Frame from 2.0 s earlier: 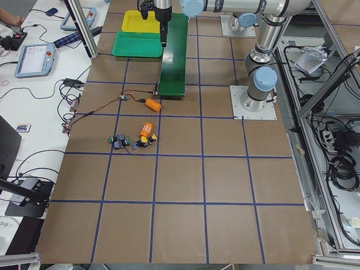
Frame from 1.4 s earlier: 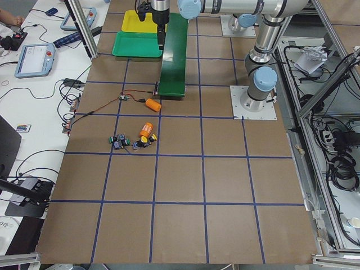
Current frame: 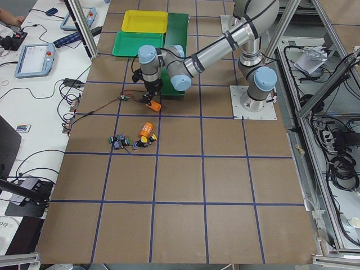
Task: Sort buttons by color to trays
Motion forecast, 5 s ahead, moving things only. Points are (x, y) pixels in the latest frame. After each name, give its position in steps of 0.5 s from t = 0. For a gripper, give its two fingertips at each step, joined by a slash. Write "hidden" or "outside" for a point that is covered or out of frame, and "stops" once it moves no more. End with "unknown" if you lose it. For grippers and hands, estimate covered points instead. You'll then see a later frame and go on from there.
plain orange cylinder: (153, 105) (153, 105) (153, 106) (152, 104) (154, 99) (169, 85) (175, 77) (175, 76) (174, 75) hidden hidden
robot's left gripper: (151, 105)/(159, 94) (152, 113)/(160, 102) (153, 113)/(161, 103) (154, 111)/(159, 105) (153, 103)/(160, 99) (169, 89)/(176, 87) (172, 81)/(179, 80) (171, 82)/(179, 81) (163, 80)/(178, 78) (146, 96)/(162, 94) (142, 123)/(158, 119)

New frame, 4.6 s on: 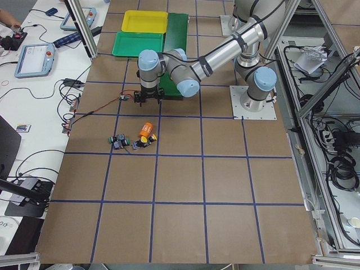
plain orange cylinder: hidden hidden (174, 68) (175, 67) (175, 65) (175, 64) (175, 62) (175, 60) (175, 58) (175, 57) (175, 55)
orange cylinder with white print: (146, 130) (146, 130) (146, 130) (146, 130) (145, 130) (145, 130) (146, 130) (147, 130) (153, 117) (161, 95) (169, 77)
robot's left gripper: (143, 103)/(159, 101) (143, 126)/(159, 122) (143, 131)/(158, 127) (141, 130)/(156, 127) (138, 126)/(154, 124) (138, 128)/(154, 126) (141, 128)/(153, 126) (143, 128)/(152, 126) (144, 125)/(152, 123) (149, 95)/(158, 94) (165, 75)/(173, 75)
robot's right gripper: outside outside outside outside outside (178, 3)/outside (182, 8)/(179, 1) (184, 11)/(180, 5) (185, 12)/(176, 8) (185, 14)/(175, 11) (186, 15)/(174, 14)

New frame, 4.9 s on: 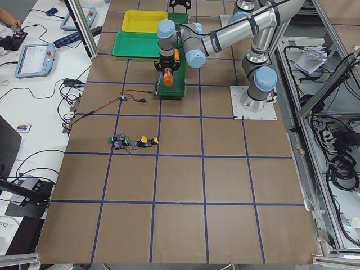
plain orange cylinder: (175, 55) hidden hidden hidden hidden hidden (176, 46) (176, 45) (176, 43) (176, 42) hidden
orange cylinder with white print: (168, 77) (170, 76) (172, 76) (174, 75) (173, 73) (173, 71) (173, 70) (173, 68) (173, 66) (173, 65) hidden
yellow push button: (140, 143) (140, 143) (140, 143) (140, 143) (140, 143) (140, 143) (140, 143) (140, 142) (140, 140) (140, 139) (151, 109)
robot's left gripper: (163, 76)/(171, 75) (171, 76)/(179, 76) (165, 74)/(179, 73) (141, 90)/(155, 86) (122, 120)/(136, 112) (128, 144)/(137, 132) (138, 153)/(141, 139) (139, 153)/(140, 139) (140, 149)/(140, 142) (140, 141)/(140, 136) (146, 108)/(148, 103)

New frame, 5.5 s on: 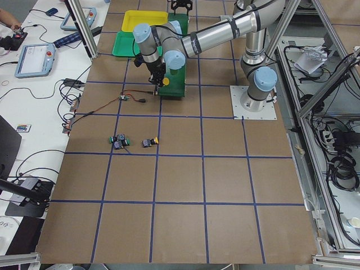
plain orange cylinder: hidden hidden hidden hidden (177, 32) (177, 31) (177, 30) (178, 28) (178, 26) (178, 25) hidden
orange cylinder with white print: hidden hidden hidden (174, 57) hidden (174, 52) (175, 51) (175, 49) (175, 48) hidden hidden
yellow push button: (161, 82) (166, 78) (172, 74) (176, 71) hidden (177, 67) (177, 65) (177, 63) (177, 62) hidden hidden
yellow push button: (150, 142) (150, 142) (150, 142) (150, 142) (150, 142) (150, 142) (149, 140) (149, 137) (151, 122) (160, 85) (168, 69)
robot's left gripper: (161, 87)/(164, 83) (172, 81)/(173, 76) (172, 76)/(174, 72) (167, 77)/(170, 66) (151, 100)/(153, 86) (145, 135)/(146, 121) (149, 148)/(148, 133) (149, 148)/(149, 138) (146, 130)/(146, 124) (155, 88)/(155, 82) (169, 72)/(170, 67)

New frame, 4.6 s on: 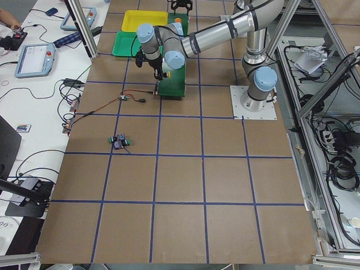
plain orange cylinder: (178, 24) hidden hidden hidden (178, 19) (178, 17) (178, 15) (178, 14) (179, 13) stops
orange cylinder with white print: hidden hidden hidden hidden (175, 38) (176, 37) (176, 35) (176, 33) (176, 32) stops
yellow push button: hidden hidden hidden hidden (178, 52) (178, 50) (178, 48) (178, 47) (179, 45) (179, 43) (179, 42)
yellow push button: (163, 75) (170, 67) hidden hidden hidden hidden (174, 59) (174, 57) (174, 55) (174, 54) (174, 52)
green push button: (117, 138) (117, 138) (117, 138) (117, 138) (117, 138) (117, 138) (117, 138) (117, 138) (118, 136) (119, 131) (124, 116)
robot's left gripper: (160, 82)/(160, 76) (171, 70)/(172, 65) (170, 70)/(171, 63) (160, 78)/(160, 67) (140, 111)/(139, 98) (117, 132)/(117, 118) (110, 141)/(111, 127) (112, 147)/(114, 133) (116, 143)/(117, 133) (118, 136)/(119, 130) (123, 116)/(123, 111)

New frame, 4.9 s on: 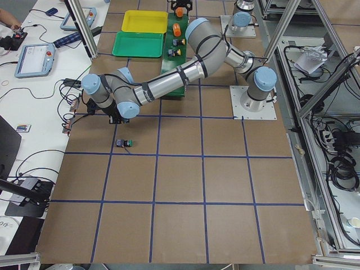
plain orange cylinder: (179, 11) hidden hidden hidden (192, 1) stops
orange cylinder with white print: (177, 29) hidden hidden hidden hidden hidden hidden (178, 21) (178, 19) stops
yellow push button: (179, 42) hidden hidden hidden hidden hidden hidden (180, 31) (180, 30) (180, 28) hidden
yellow push button: (174, 52) hidden hidden hidden hidden hidden hidden (175, 41) (175, 39) (175, 38) hidden
green push button: (120, 119) (140, 100) (159, 82) (174, 68) (174, 67) (175, 65) (175, 64) (175, 63) (175, 61) (175, 59) hidden
green push button: (124, 143) (124, 143) (124, 143) (124, 143) (124, 143) (124, 143) (124, 143) (124, 141) (125, 136) (126, 131) (137, 115)
robot's left gripper: (121, 121)/(122, 116) (142, 87)/(141, 83) (168, 70)/(167, 65) (172, 72)/(172, 68) (173, 70)/(173, 66) (163, 79)/(162, 67) (139, 119)/(139, 105) (123, 148)/(124, 134) (124, 151)/(125, 138) (125, 143)/(126, 136) (142, 115)/(142, 108)
robot's right gripper: (187, 17)/(175, 16) (187, 17)/(175, 16) (187, 17)/(176, 16) (187, 17)/(176, 16) (187, 17)/(176, 17) (187, 17)/(176, 17) (187, 19)/(176, 18) (186, 17)/(174, 15) (184, 16)/(174, 11) (184, 16)/(178, 10) (183, 15)/(182, 9)

